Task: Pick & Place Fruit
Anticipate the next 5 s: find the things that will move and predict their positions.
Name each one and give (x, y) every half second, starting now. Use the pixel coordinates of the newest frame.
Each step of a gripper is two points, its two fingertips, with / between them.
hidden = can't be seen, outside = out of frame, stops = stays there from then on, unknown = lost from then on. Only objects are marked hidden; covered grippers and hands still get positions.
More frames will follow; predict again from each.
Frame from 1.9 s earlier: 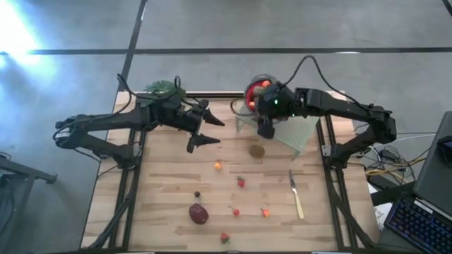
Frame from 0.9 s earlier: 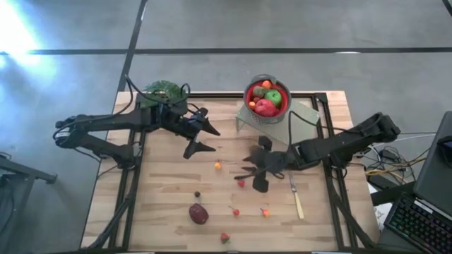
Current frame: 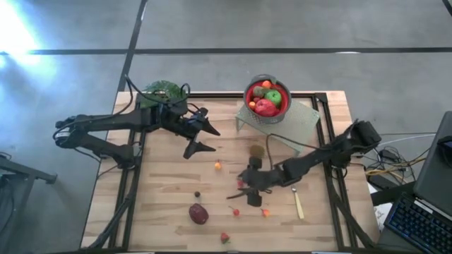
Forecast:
red strawberry: (241, 182) hidden (241, 182) (240, 182) hidden hidden hidden hidden hidden hidden (252, 98)
robot's right gripper: (237, 189)/(238, 177) (236, 190)/(238, 180) (238, 188)/(240, 178) (236, 186)/(240, 176) (237, 185)/(239, 179) (237, 184)/(238, 180) (234, 174)/(235, 171) (235, 134)/(236, 131) (243, 100)/(244, 97) (248, 94)/(250, 91) (247, 97)/(251, 91)

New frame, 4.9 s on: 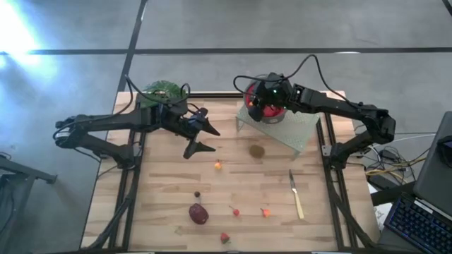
robot's right gripper: (247, 97)/(251, 91) (245, 97)/(252, 86) (240, 94)/(249, 82) (242, 129)/(246, 115) (262, 167)/(264, 156) (271, 193)/(274, 182) (268, 214)/(271, 201) (265, 219)/(268, 207) (265, 220)/(267, 211) (266, 217)/(267, 212) (265, 204)/(265, 199)

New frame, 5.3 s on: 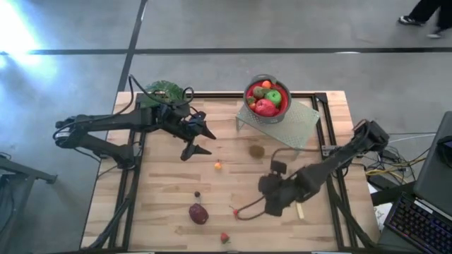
orange-red cherry: hidden (266, 138) (272, 117) (277, 98) (279, 95) (281, 97) (282, 104) (280, 108) stops
robot's right gripper: (262, 191)/(263, 186) (262, 157)/(263, 152) (271, 118)/(272, 113) (279, 98)/(282, 94) (274, 99)/(277, 94) (273, 102)/(278, 93) (270, 107)/(277, 93) (266, 121)/(271, 105) (266, 136)/(270, 122) (253, 153)/(254, 140) (249, 159)/(249, 145)

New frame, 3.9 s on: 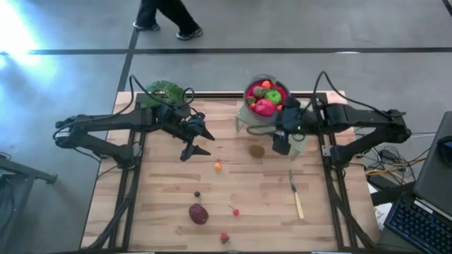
brown kiwi: (257, 151) hidden hidden hidden hidden hidden hidden hidden hidden (256, 109) (267, 93)
robot's right gripper: (266, 132)/(270, 118) (255, 151)/(257, 138) (248, 159)/(248, 146) (250, 156)/(250, 140) (254, 161)/(255, 147) (256, 163)/(257, 149) (256, 171)/(257, 158) (255, 171)/(255, 161) (250, 167)/(249, 156) (251, 131)/(252, 119) (268, 99)/(273, 89)

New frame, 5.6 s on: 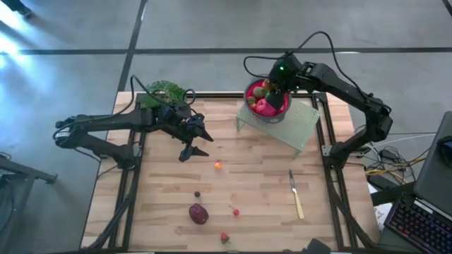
robot's left gripper: (212, 142)/(208, 155) (212, 142)/(208, 156) (212, 142)/(208, 156) (212, 142)/(208, 155) (213, 141)/(209, 155) (214, 141)/(210, 154) (205, 152)/(200, 166) (201, 174)/(192, 188) (199, 182)/(189, 193) (201, 189)/(191, 199) (201, 192)/(193, 199)
robot's right gripper: (270, 92)/(276, 82) (270, 92)/(277, 82) (275, 96)/(282, 83) (278, 103)/(286, 90) (265, 132)/(268, 118) (262, 156)/(263, 143) (270, 152)/(272, 141) (270, 149)/(273, 136) stops

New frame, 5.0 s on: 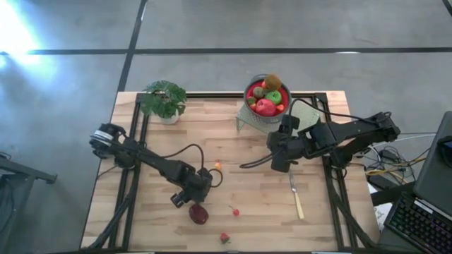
small dark berry: hidden hidden hidden (227, 159) (234, 144) (242, 138) (244, 137) (244, 137) (251, 128) (263, 113) (269, 95)
robot's left gripper: (201, 192)/(193, 199) (199, 193)/(195, 197) (207, 184)/(204, 189) (230, 157)/(228, 163) (238, 140)/(237, 147) (245, 134)/(245, 141) (247, 132)/(247, 140) (247, 133)/(247, 141) (247, 133)/(247, 141) (248, 128)/(247, 145) (247, 127)/(246, 144)
robot's right gripper: (270, 147)/(273, 135) (270, 147)/(272, 136) (268, 147)/(268, 137) (262, 150)/(261, 143) (248, 149)/(248, 143) (246, 149)/(246, 140) (246, 144)/(245, 139) (246, 140)/(246, 139) (246, 138)/(246, 138) (263, 117)/(263, 117) (271, 93)/(271, 93)

